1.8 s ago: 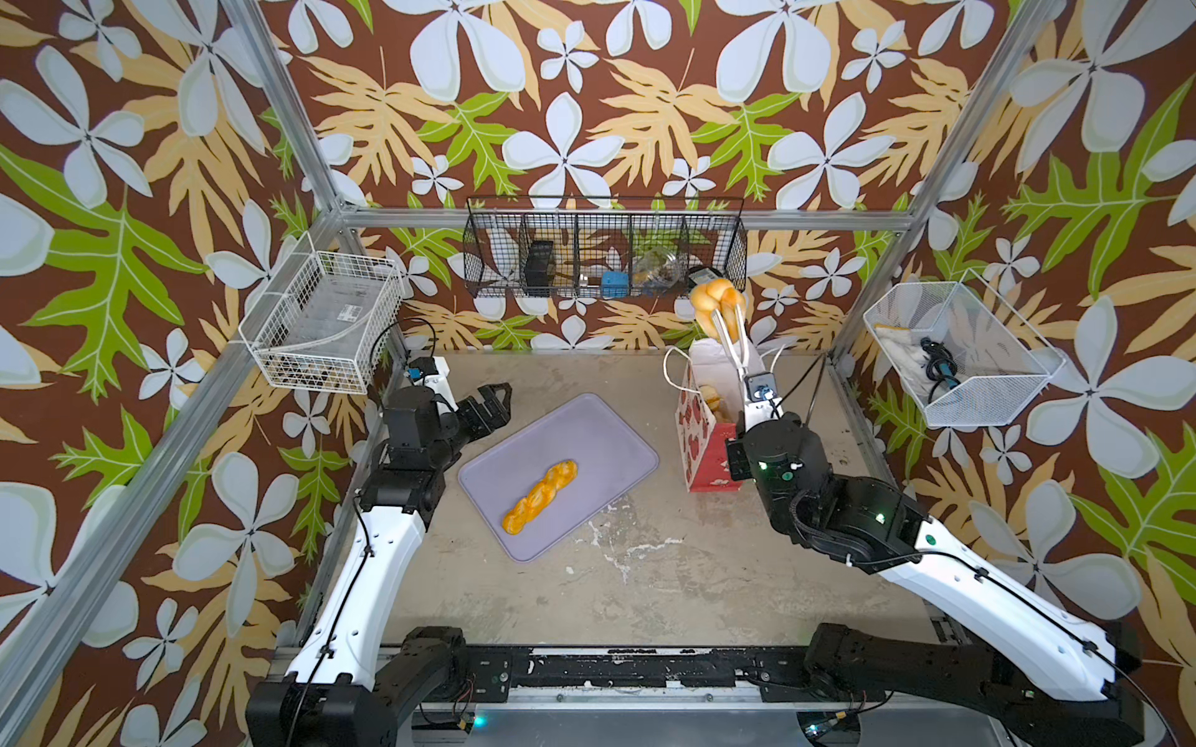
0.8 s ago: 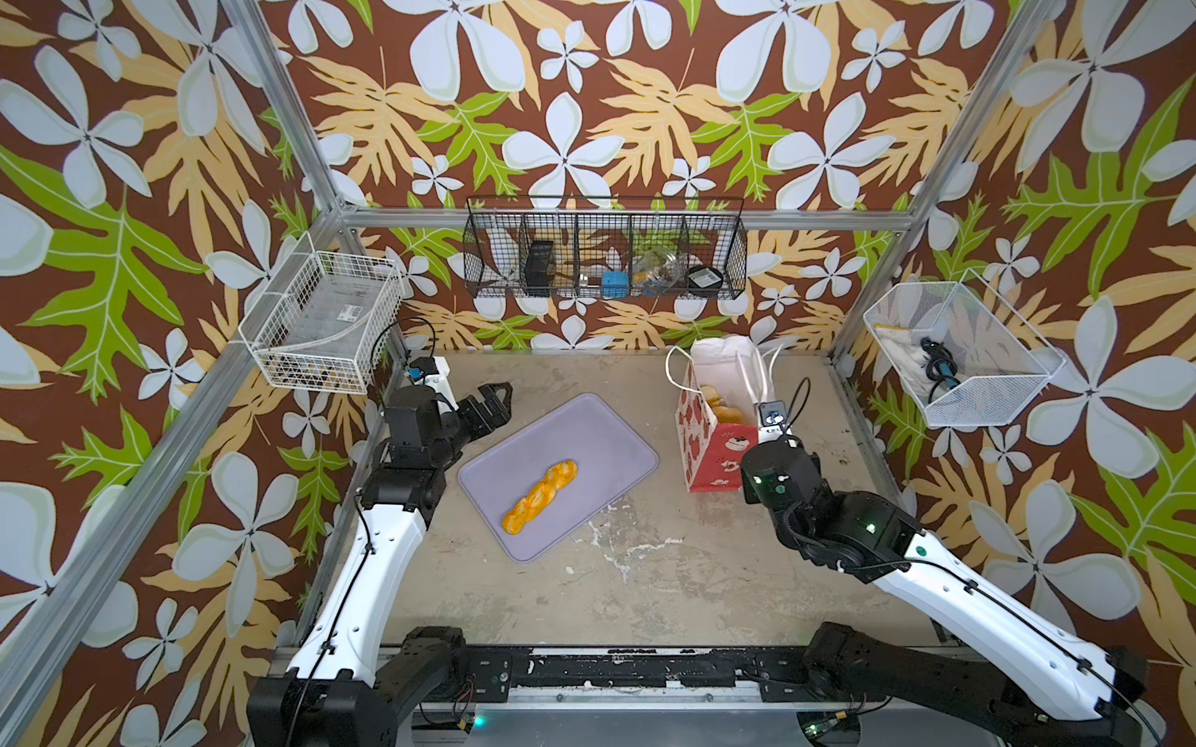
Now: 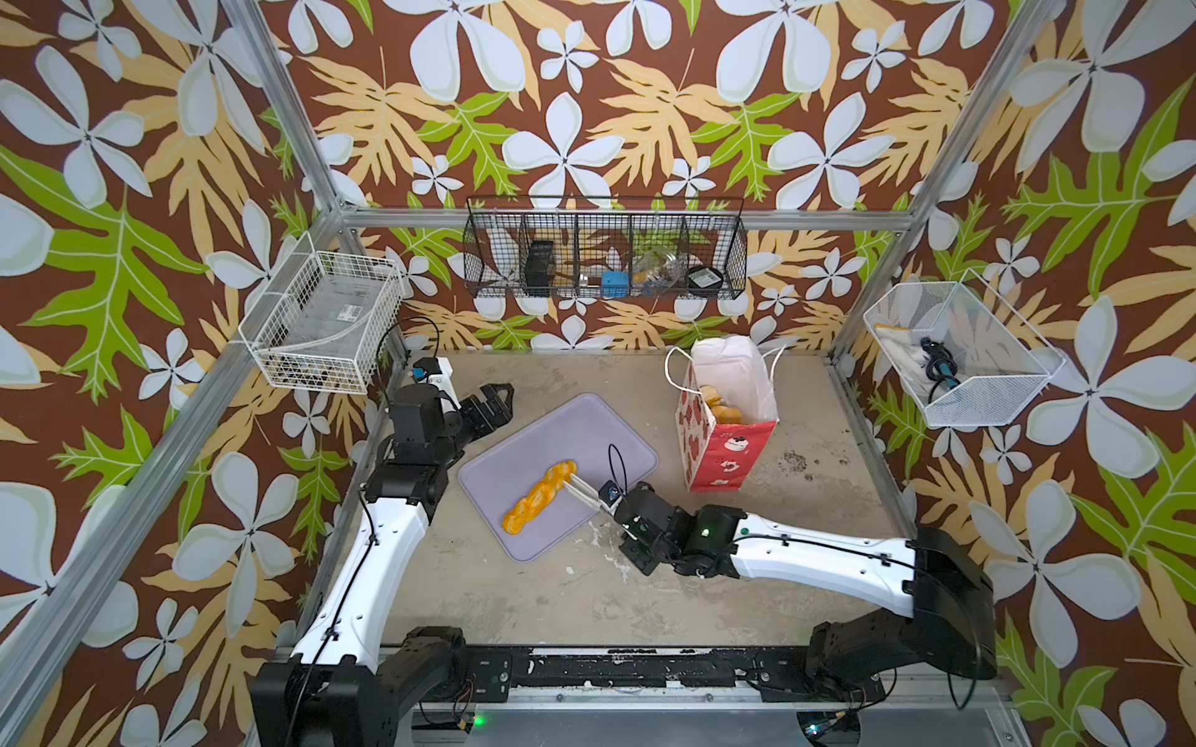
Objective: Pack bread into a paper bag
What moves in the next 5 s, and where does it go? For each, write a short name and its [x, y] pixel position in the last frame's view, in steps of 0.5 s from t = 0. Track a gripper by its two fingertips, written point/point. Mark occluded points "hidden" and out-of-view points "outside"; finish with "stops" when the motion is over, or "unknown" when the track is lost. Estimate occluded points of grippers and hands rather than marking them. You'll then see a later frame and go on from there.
long braided bread: [538, 497] [538, 497] [529, 491] [522, 496] [520, 497] [516, 492] [543, 477] [568, 463] [569, 449] [572, 441] [576, 451]
white-tipped metal tongs: [602, 504] [604, 495] [579, 469] [553, 463] [544, 486] [537, 482] [558, 473] [577, 465] [584, 457] [591, 453] [594, 467]
right gripper: [604, 519]/[617, 504] [604, 506]/[617, 491] [579, 480]/[592, 467] [557, 475]/[568, 462] [551, 499]/[565, 477] [543, 494]/[554, 478] [562, 483]/[574, 468] [581, 474]/[592, 459] [588, 470]/[601, 455] [595, 469]/[608, 454] [597, 481]/[610, 467]

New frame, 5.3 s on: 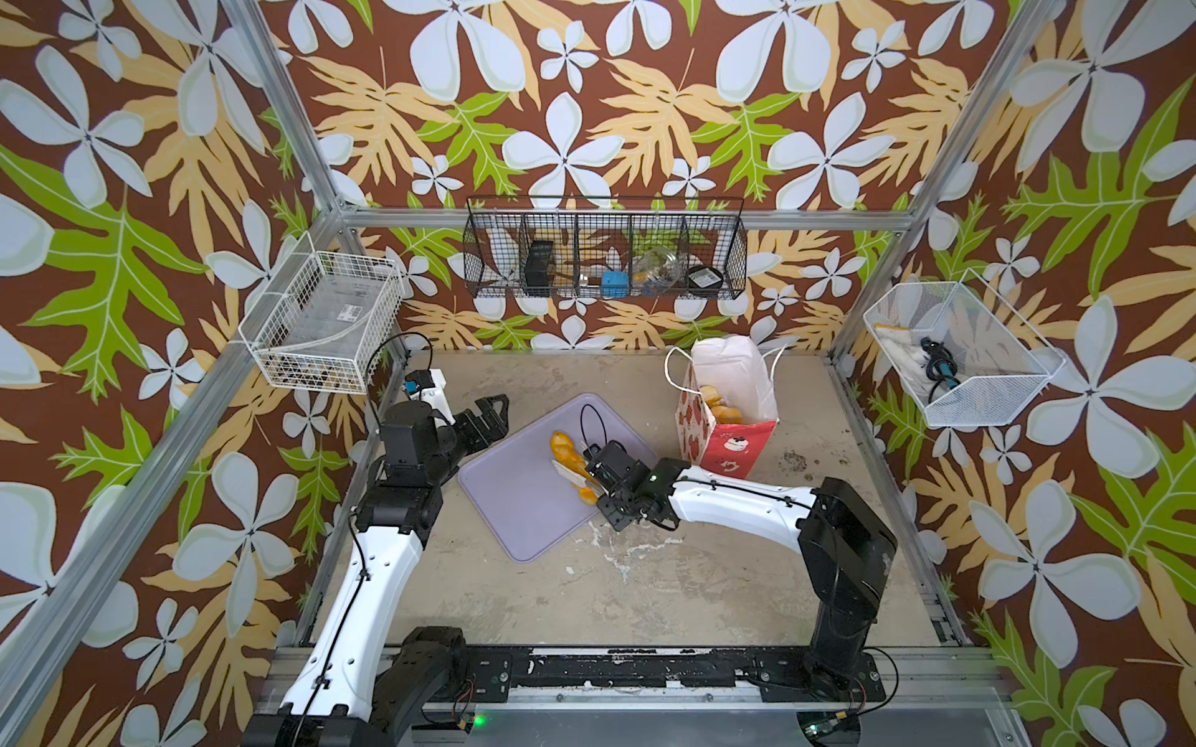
long braided bread: [576, 467] [576, 465] [564, 437] [639, 321] [736, 359] [714, 379] [714, 379] [714, 379] [714, 379] [714, 379] [727, 393]
white-tipped metal tongs: [592, 484] [592, 476] [587, 452] [671, 362] [747, 392] [749, 388] [820, 362] [811, 393] [752, 356] [725, 367] [739, 381]
right gripper: [594, 495]/[607, 480] [591, 487]/[604, 472] [596, 471]/[609, 456] [676, 398]/[699, 387] [740, 422]/[762, 416] [736, 416]/[772, 411] [805, 401]/[831, 401] [797, 421]/[823, 422] [743, 384]/[770, 380] [719, 389]/[742, 384] [730, 398]/[752, 393]

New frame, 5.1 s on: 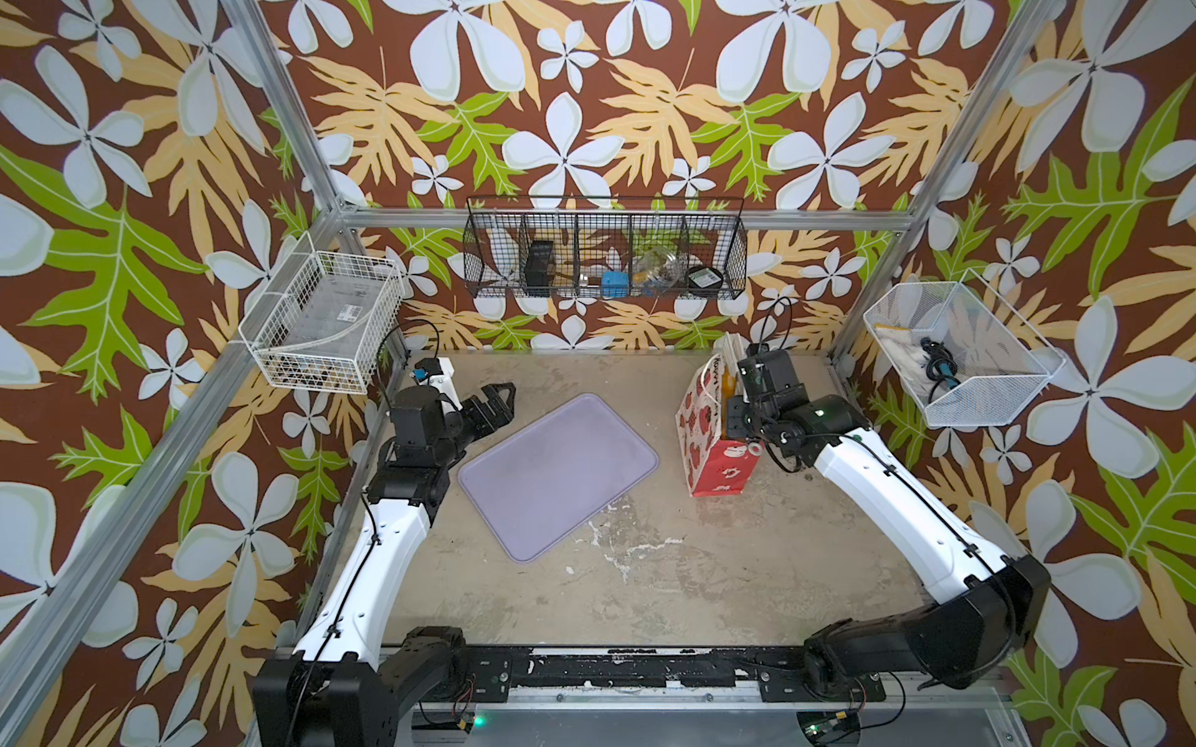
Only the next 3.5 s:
white-tipped metal tongs: [742, 383] [787, 363] [791, 408] [772, 488] stops
left gripper: [488, 387]/[514, 387] [488, 385]/[514, 385] [489, 386]/[515, 386] [490, 386]/[516, 386] [488, 380]/[513, 380] [469, 388]/[492, 385] [455, 430]/[482, 424] [460, 448]/[494, 444]
right gripper: [733, 400]/[755, 394] [774, 387]/[799, 383] [776, 425]/[801, 426] [753, 489]/[782, 493] [754, 476]/[794, 479] [783, 458]/[823, 460] [780, 468]/[829, 472] [772, 456]/[825, 460]

